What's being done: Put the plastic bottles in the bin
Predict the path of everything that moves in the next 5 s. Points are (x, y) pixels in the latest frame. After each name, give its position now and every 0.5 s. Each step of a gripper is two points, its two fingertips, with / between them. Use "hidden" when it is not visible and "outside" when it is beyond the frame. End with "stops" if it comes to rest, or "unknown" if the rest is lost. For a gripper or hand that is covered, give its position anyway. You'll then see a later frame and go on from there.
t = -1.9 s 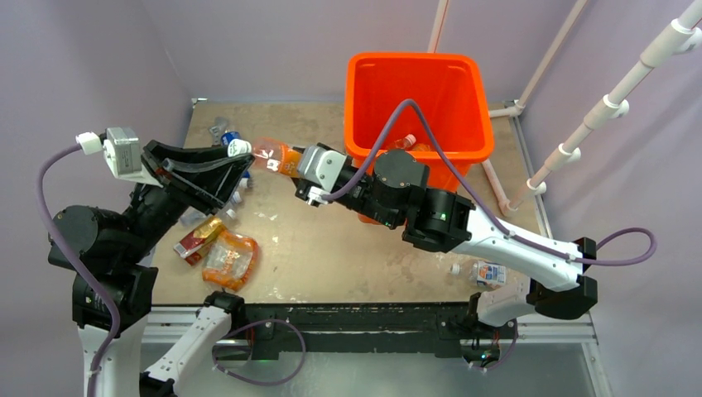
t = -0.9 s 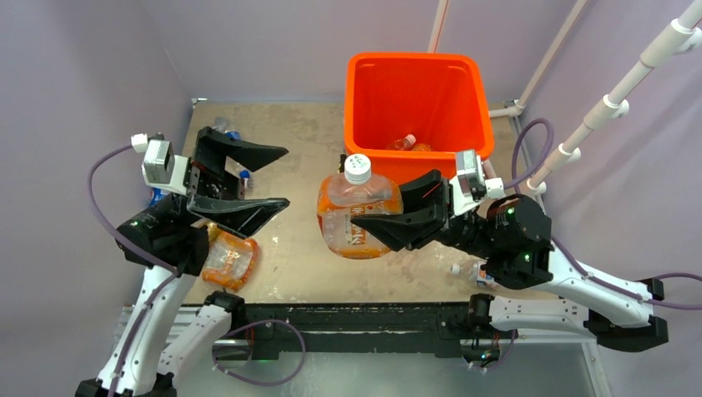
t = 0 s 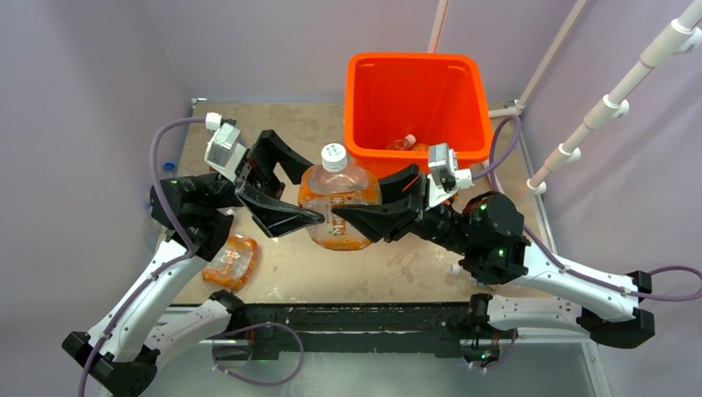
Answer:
orange-label bottle with white cap: (339, 203) (363, 201) (386, 126) (404, 90) (400, 106) (390, 133) (386, 145) stops
robot's left gripper: (334, 177)/(323, 213) (352, 186)/(346, 207) (366, 115)/(368, 134) (391, 75)/(400, 85) (379, 72)/(404, 95) (294, 85)/(331, 92) (262, 142)/(293, 129) (296, 118)/(320, 117) (336, 119)/(350, 126) (341, 117)/(353, 124) (348, 123)/(359, 131)
robot's right gripper: (334, 205)/(339, 188) (355, 208)/(364, 176) (425, 211)/(437, 168) (447, 193)/(464, 160) (408, 194)/(431, 163) (397, 197)/(420, 166) (364, 211)/(389, 181) (372, 214)/(396, 184) (371, 219)/(396, 187) (369, 215)/(396, 185) (371, 212)/(399, 184)

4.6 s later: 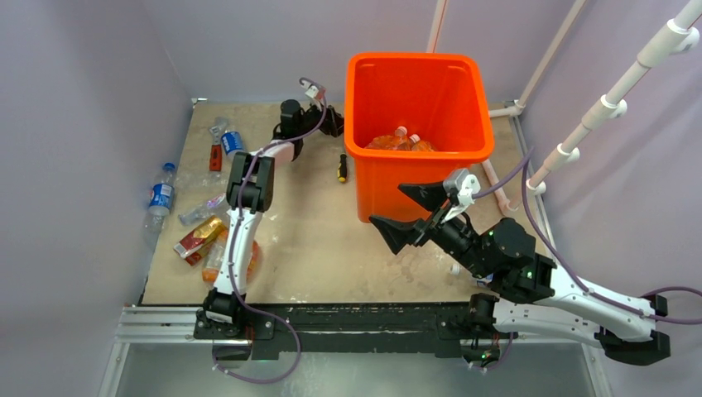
crumpled clear bottle: hidden hidden hidden (340, 118) (296, 95) (244, 84) (264, 126) (279, 158) (283, 162) (291, 161) (339, 145)
robot's left gripper: (343, 116)/(354, 124) (348, 124)/(358, 131) (346, 130)/(351, 133) (333, 126)/(339, 130) (282, 112)/(292, 113) (233, 133)/(244, 135) (257, 176)/(265, 185) (261, 188)/(267, 201) (264, 190)/(269, 203) (271, 188)/(276, 201) (254, 159)/(276, 184)
robot's right gripper: (370, 214)/(397, 185) (371, 211)/(400, 183) (374, 213)/(402, 185) (387, 216)/(414, 188) (386, 216)/(411, 185) (354, 225)/(372, 189) (301, 185)/(326, 156) (313, 132)/(333, 103) (288, 155)/(301, 124) (282, 149)/(286, 138) (324, 131)/(331, 118)

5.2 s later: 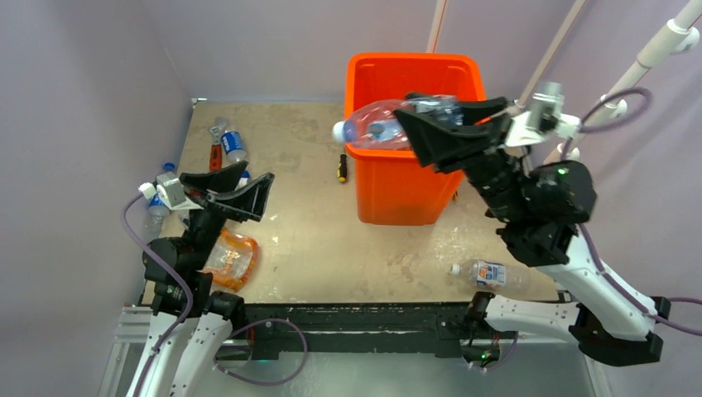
crumpled clear bottle: (399, 123) (414, 86) (430, 88) (430, 110) (431, 133) (431, 148) stops
robot's left gripper: (247, 160)/(271, 171) (254, 171)/(278, 169) (253, 174)/(277, 171) (253, 165)/(273, 151) (263, 165)/(280, 146) (268, 171)/(287, 152) (230, 168)/(258, 147) (218, 176)/(243, 154) (226, 149)/(253, 135) (224, 160)/(249, 149) (233, 158)/(247, 152)
robot's right gripper: (393, 105)/(404, 92) (407, 65)/(426, 62) (431, 64)/(448, 65) (399, 107)/(413, 107) (395, 106)/(432, 105) (425, 107)/(463, 104) (433, 158)/(460, 138) (410, 182)/(432, 159) (401, 191)/(421, 167) stops

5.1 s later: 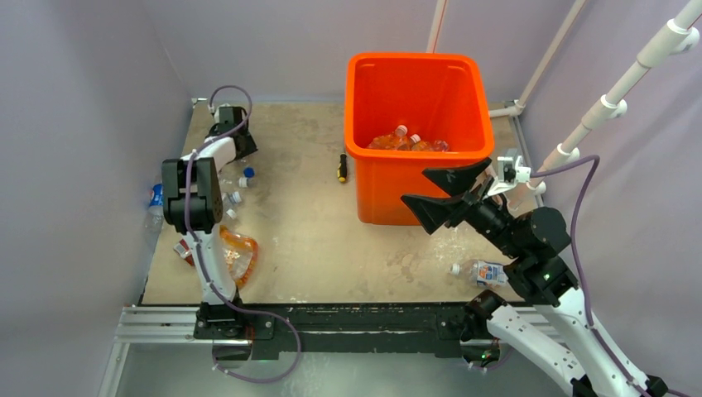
blue-label bottle with blue cap: (235, 147) (253, 96) (291, 149) (297, 174) (299, 179) (303, 179) (326, 165) (382, 110) (428, 68) (424, 93) (420, 118)
robot's left gripper: (234, 157)/(248, 151) (260, 104)/(277, 101) (298, 158)/(307, 173) (306, 178)/(311, 198) (309, 182)/(314, 202) (309, 183)/(314, 202) (297, 173)/(311, 203) (275, 163)/(299, 180) (269, 162)/(295, 174) stops
robot's right gripper: (403, 192)/(423, 169) (405, 185)/(425, 158) (376, 172)/(389, 140) (303, 176)/(318, 144) (282, 158)/(296, 126) (277, 162)/(286, 140) (309, 150)/(320, 125) (438, 53)/(471, 38) (419, 32)/(450, 30) (406, 60)/(431, 60) (400, 78)/(439, 77)

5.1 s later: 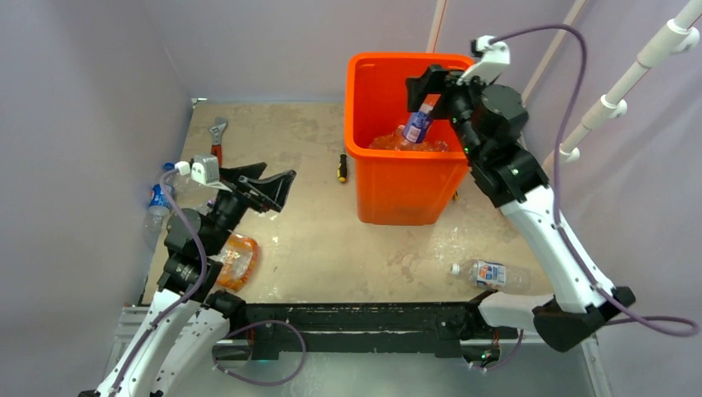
orange-label bottle with white cap: (386, 145) (386, 145) (386, 145) (386, 145) (387, 152) (364, 158) (328, 163) (294, 159) (270, 140) (263, 122) (263, 114)
crumpled clear bottle: (431, 148) (431, 148) (431, 148) (431, 148) (430, 166) (409, 176) (377, 176) (345, 163) (318, 134) hidden hidden
blue-label bottle with blue cap: (419, 123) (422, 135) (422, 135) (422, 135) (422, 152) (400, 161) (368, 161) (333, 149) (303, 122) (294, 103) (291, 95)
orange plastic bin: (416, 134) (416, 134) (416, 134) (416, 134) (405, 141) (379, 148) (348, 151) (317, 148) (289, 126) (280, 108) (275, 101)
robot's left gripper: (266, 162)/(293, 170) (266, 163)/(293, 167) (296, 96)/(323, 96) (345, 104)/(372, 106) (347, 99)/(355, 100) (337, 101)/(342, 102) (293, 112)/(300, 112) (241, 124)/(249, 123) (212, 116)/(218, 114) (208, 97)/(214, 94) (205, 87)/(214, 82)
robot's right gripper: (411, 77)/(452, 78) (466, 82)/(509, 95) (460, 96)/(499, 111) (457, 101)/(495, 115) (449, 104)/(487, 117) (442, 104)/(479, 115) (419, 97)/(453, 104) (403, 104)/(436, 109) (403, 128)/(434, 132) (401, 154)/(429, 159) (403, 160)/(430, 167)

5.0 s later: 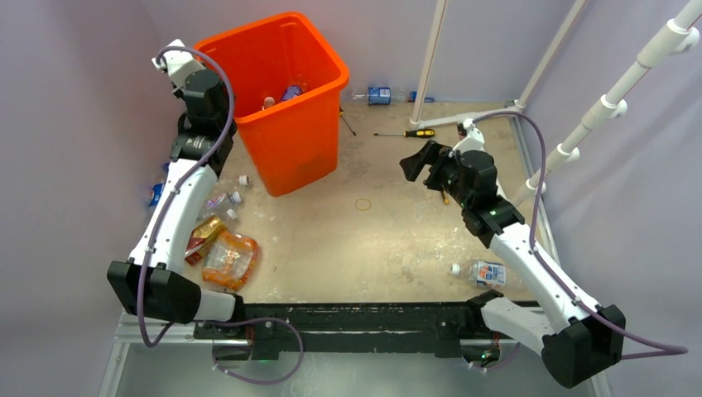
flattened orange-label bottle: (230, 261) (230, 261) (230, 261) (230, 261) (232, 261) (251, 238) (241, 238) (238, 236) (238, 231) (261, 235) (307, 246)
gold and red bottle: (202, 238) (202, 238) (202, 238) hidden (202, 238) (202, 238) (202, 238) (197, 236) (192, 233) (186, 233) (186, 236)
robot's left gripper: (204, 88)/(214, 81) (199, 136)/(228, 113) (183, 201)/(212, 174) (216, 235)/(243, 213) (234, 259)/(257, 240) (279, 252)/(283, 249) (292, 264)/(311, 259) (238, 238)/(267, 218) (247, 234)/(269, 221) (262, 235)/(264, 234) (320, 255)/(322, 256)
robot's right gripper: (403, 160)/(430, 167) (406, 173)/(433, 182) (372, 197)/(398, 200) (374, 222)/(397, 223) (359, 235)/(379, 233) (354, 233)/(375, 230) (363, 229)/(385, 225) (361, 232)/(383, 227) (361, 232)/(382, 228) (364, 233)/(385, 228) (371, 233)/(394, 226)

